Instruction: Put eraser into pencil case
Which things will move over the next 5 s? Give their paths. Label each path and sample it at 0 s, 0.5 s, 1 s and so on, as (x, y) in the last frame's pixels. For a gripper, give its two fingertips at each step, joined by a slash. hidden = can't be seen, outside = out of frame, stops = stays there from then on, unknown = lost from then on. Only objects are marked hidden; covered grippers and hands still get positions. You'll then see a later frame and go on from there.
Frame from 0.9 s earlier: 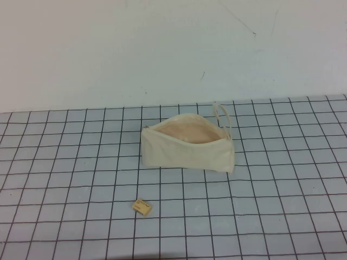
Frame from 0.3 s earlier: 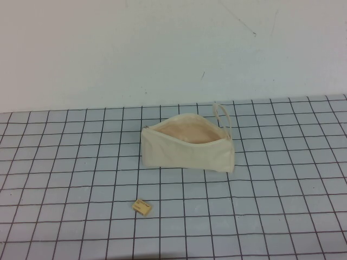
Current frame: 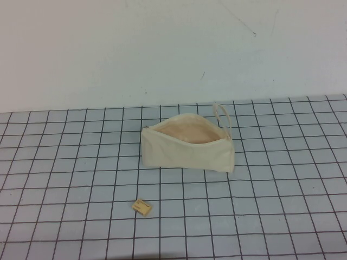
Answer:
robot's left gripper: outside outside outside outside outside outside outside (27, 215)/(27, 215) (93, 177)/(93, 177) (128, 196)/(142, 207) (133, 200)/(149, 210)

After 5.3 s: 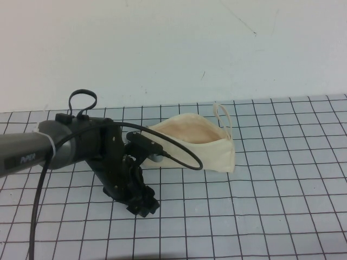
robot's left gripper: (132, 204)/(147, 214) (139, 191)/(150, 198) (173, 106)/(185, 111) (172, 105)/(183, 110) outside outside outside outside outside outside outside

